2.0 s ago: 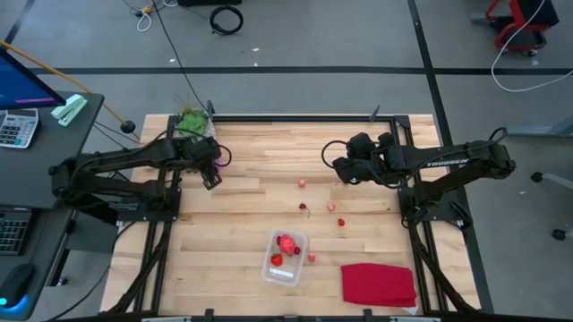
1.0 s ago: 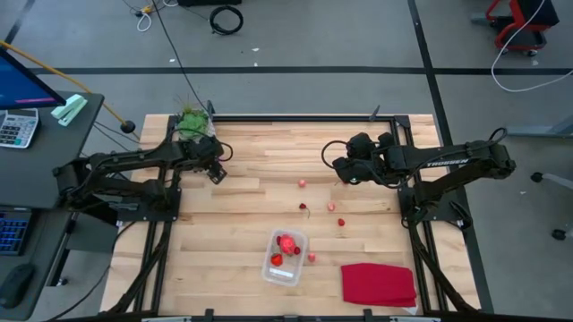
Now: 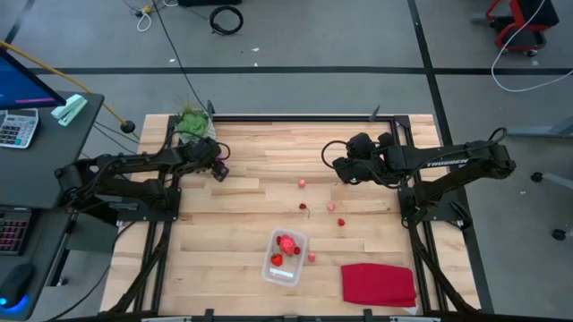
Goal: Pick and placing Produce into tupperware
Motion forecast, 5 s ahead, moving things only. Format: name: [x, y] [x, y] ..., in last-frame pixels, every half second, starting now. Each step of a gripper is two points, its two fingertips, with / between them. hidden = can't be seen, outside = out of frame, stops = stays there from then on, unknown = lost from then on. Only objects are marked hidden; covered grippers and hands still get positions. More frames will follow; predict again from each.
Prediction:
purple striped toy onion: [218, 162] [223, 160] [227, 159] [227, 159] [235, 170] [254, 197] [270, 221] [274, 232] [278, 244] [279, 254] [278, 257]
red strawberry: [277, 259] [277, 259] [277, 259] [277, 259] [277, 259] [277, 259] [277, 259] [277, 259] [277, 259] [274, 267] [274, 271]
robot's left gripper: [212, 155]/[222, 163] [218, 156]/[228, 165] [224, 155]/[233, 165] [225, 154]/[234, 164] [229, 154]/[238, 163] [267, 173]/[271, 186] [274, 217]/[272, 234] [285, 235]/[282, 250] [285, 239]/[282, 257] [291, 235]/[288, 254] [265, 198]/[262, 219]
robot's right gripper: [351, 145]/[355, 142] [351, 145]/[355, 142] [351, 145]/[355, 142] [351, 145]/[355, 142] [351, 145]/[355, 142] [351, 145]/[355, 142] [351, 145]/[355, 142] [350, 145]/[354, 143] [348, 157]/[351, 155] [343, 163]/[346, 162] [331, 178]/[334, 176]

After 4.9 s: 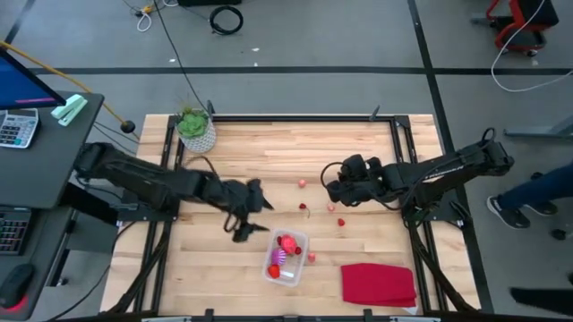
robot's left gripper: [272, 209]/[268, 229] [251, 165]/[252, 185] [250, 153]/[253, 172] [249, 149]/[252, 168] [248, 151]/[251, 169] [250, 153]/[252, 171] [253, 156]/[256, 174] [254, 155]/[256, 174] [236, 128]/[243, 146] [223, 121]/[233, 139] [221, 123]/[231, 141]
robot's right gripper: [337, 173]/[341, 171] [315, 187]/[320, 181] [326, 170]/[333, 165] [332, 173]/[339, 170] [335, 179]/[343, 176] [338, 182]/[347, 179] [338, 183]/[347, 180] [339, 180]/[344, 178] [342, 177]/[342, 176] [312, 176]/[312, 176] [290, 204]/[290, 204]

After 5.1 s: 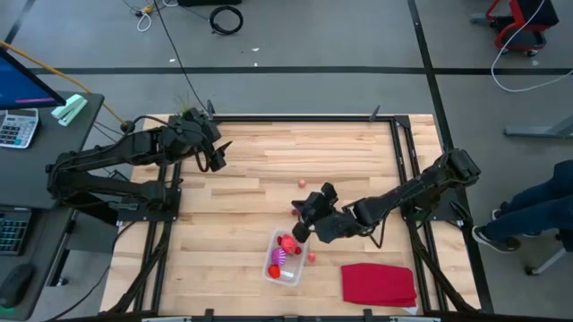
robot's right gripper: [292, 202]/[293, 201] [304, 205]/[311, 199] [311, 218]/[316, 212] [310, 218]/[317, 211] [303, 220]/[309, 212] [293, 186]/[300, 179] [297, 184]/[304, 178] [297, 186]/[303, 181] [296, 186]/[300, 183] [286, 221]/[288, 217] [291, 246]/[294, 239]

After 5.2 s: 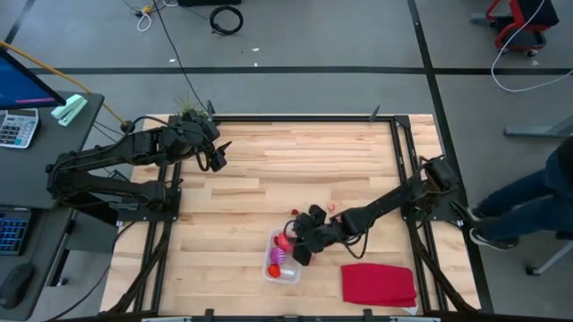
purple striped toy onion: [278, 255] [278, 255] [278, 256] [278, 257] [285, 262] [290, 266] stops
red strawberry: [274, 270] [274, 270] [276, 271] [278, 272] [294, 274] [304, 275] stops
robot's right gripper: [288, 239]/[292, 231] [290, 211]/[295, 202] [294, 208]/[299, 199] [291, 214]/[296, 206] [290, 212]/[294, 206] [292, 212]/[294, 209] [295, 212]/[300, 203] stops

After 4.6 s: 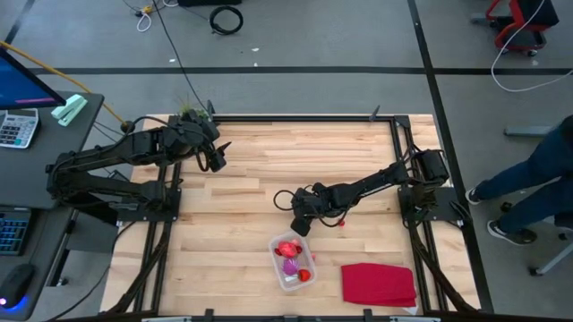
robot's right gripper: [296, 215]/[301, 207] [297, 216]/[302, 208] [298, 214]/[302, 208] [298, 211]/[300, 208] [289, 213]/[292, 210] [280, 240]/[282, 236] [293, 246]/[297, 237] [306, 255]/[311, 247] [330, 233]/[338, 228] [336, 223]/[344, 219] [338, 223]/[346, 220]

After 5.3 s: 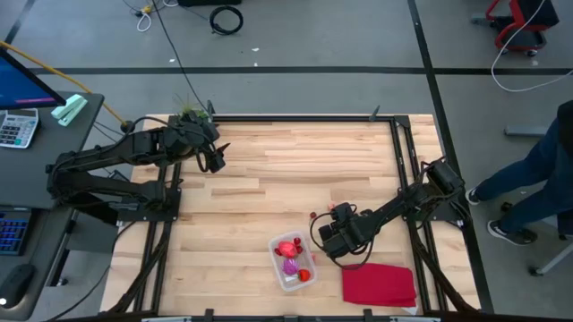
robot's right gripper: [338, 223]/[345, 220] [337, 223]/[342, 221] [307, 225]/[311, 222] [292, 250]/[294, 244] [295, 249]/[298, 241] [304, 216]/[310, 210] [309, 216]/[316, 210] [313, 216]/[319, 211] [313, 213]/[317, 209] [299, 214]/[303, 211] [293, 246]/[297, 241]

